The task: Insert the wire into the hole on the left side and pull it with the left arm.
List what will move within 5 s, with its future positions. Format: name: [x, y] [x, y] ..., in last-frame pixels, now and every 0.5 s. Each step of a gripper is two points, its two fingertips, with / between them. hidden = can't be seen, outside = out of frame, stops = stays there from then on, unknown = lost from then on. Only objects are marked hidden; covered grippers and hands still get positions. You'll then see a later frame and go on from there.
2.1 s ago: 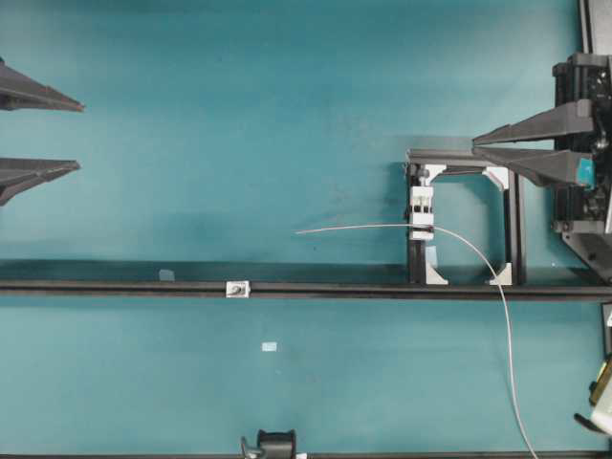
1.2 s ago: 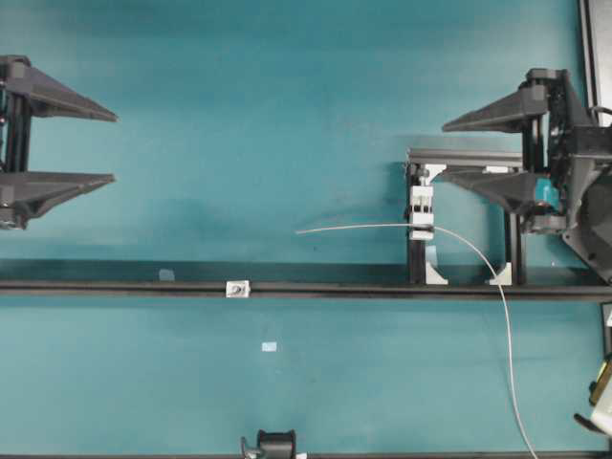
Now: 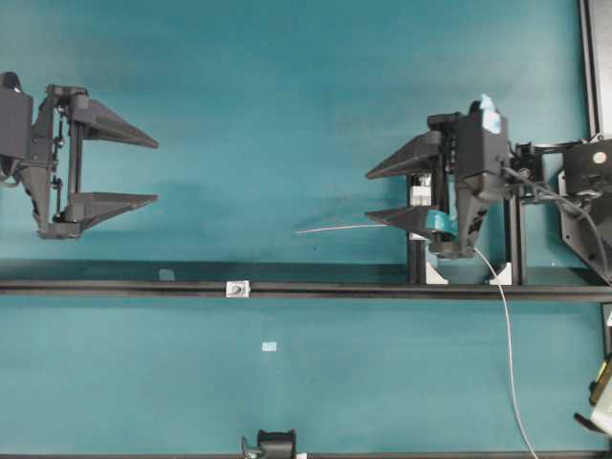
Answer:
thin white wire: [481, 255] [481, 255] [481, 255] [481, 255] [481, 255] [481, 255] [478, 256] [472, 258] [465, 265] [457, 277] [445, 303]
robot's left gripper: [159, 147]/[157, 204] [162, 148]/[160, 205] [162, 148]/[160, 205] [162, 149]/[160, 205] [162, 149]/[160, 205] [162, 149]/[160, 205] [162, 149]/[160, 205] [162, 149]/[160, 204] [162, 149]/[160, 205] [159, 158]/[155, 216] [184, 214]/[173, 269]
robot's right gripper: [374, 222]/[377, 176] [358, 229]/[363, 187] [352, 237]/[357, 195] [349, 239]/[354, 198] [343, 241]/[348, 199] [344, 239]/[348, 202] [346, 221]/[346, 220] [343, 218]/[343, 217] [352, 209]/[352, 208] [358, 232]/[358, 230] [350, 272]/[350, 270]

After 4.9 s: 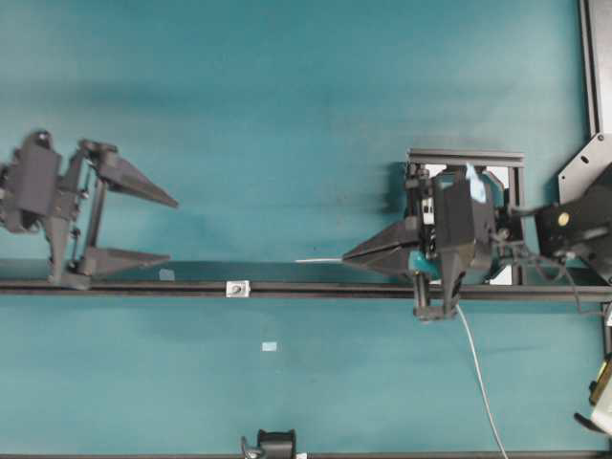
thin white wire: [449, 297] [427, 321] [421, 322] [415, 323] [409, 324] [403, 324] [398, 325] [392, 325] [389, 325] [382, 326] [375, 327]
robot's left gripper: [176, 204]/[166, 260] [206, 242]/[193, 294] [204, 254]/[191, 305] [213, 259]/[201, 308] stops
robot's right gripper: [354, 264]/[353, 263] [335, 305]/[335, 304] [328, 297]/[328, 296] [326, 292]/[326, 291] [324, 290]/[324, 288] [319, 289]/[319, 288] [317, 290]/[317, 289] [310, 291]/[310, 290] [307, 291]/[307, 289] [299, 291]/[299, 290] [289, 289]/[289, 288]

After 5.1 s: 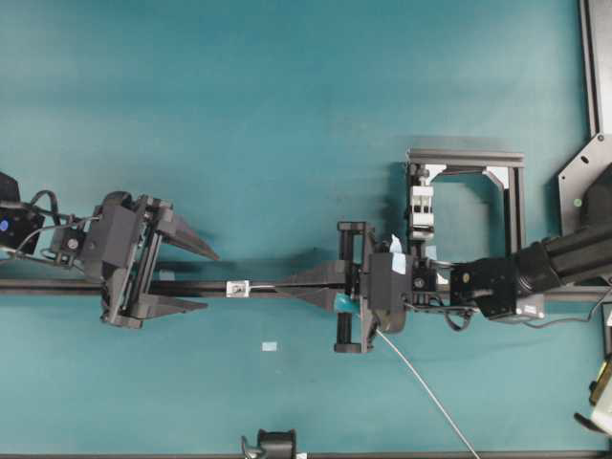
thin white wire: [374, 327] [365, 328] [360, 328] [359, 328] [359, 328] [359, 328] [358, 328] [358, 329] [350, 332] [337, 334] [325, 332]
robot's left gripper: [216, 259]/[204, 308] [217, 259]/[205, 308] [220, 260]/[208, 309] [221, 260]/[209, 309] [219, 261]/[208, 308] [215, 285]/[215, 285] [216, 290]/[216, 290] [215, 290]/[215, 290] [209, 289]/[209, 289] [165, 284]/[165, 284] [124, 276]/[124, 276]
robot's right gripper: [286, 290]/[286, 288] [273, 289]/[273, 287] [265, 289]/[265, 288] [264, 289]/[264, 288] [264, 289]/[264, 288] [264, 289]/[264, 288] [264, 290]/[264, 288] [263, 295]/[264, 284] [271, 310]/[273, 260] [279, 317]/[280, 266] [280, 317]/[280, 266]

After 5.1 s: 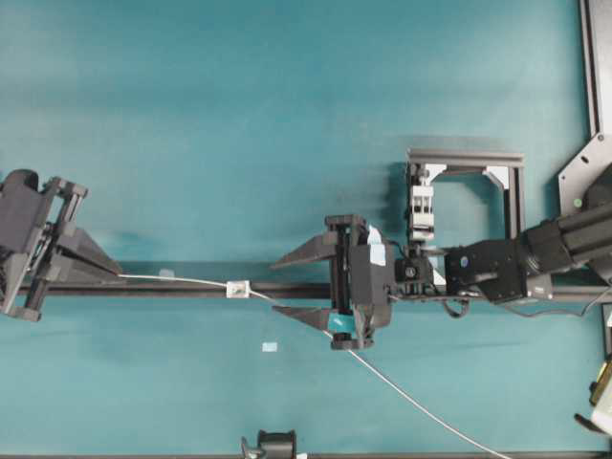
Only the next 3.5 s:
robot's left gripper: [123, 276]/[123, 276] [119, 274]/[119, 275] [130, 241]/[111, 303] [136, 218]/[122, 280] [136, 206]/[123, 270] [137, 202]/[124, 266] stops
robot's right gripper: [280, 317]/[280, 266] [280, 317]/[280, 266] [280, 317]/[280, 266] [282, 303]/[283, 250] [282, 295]/[283, 242] stops

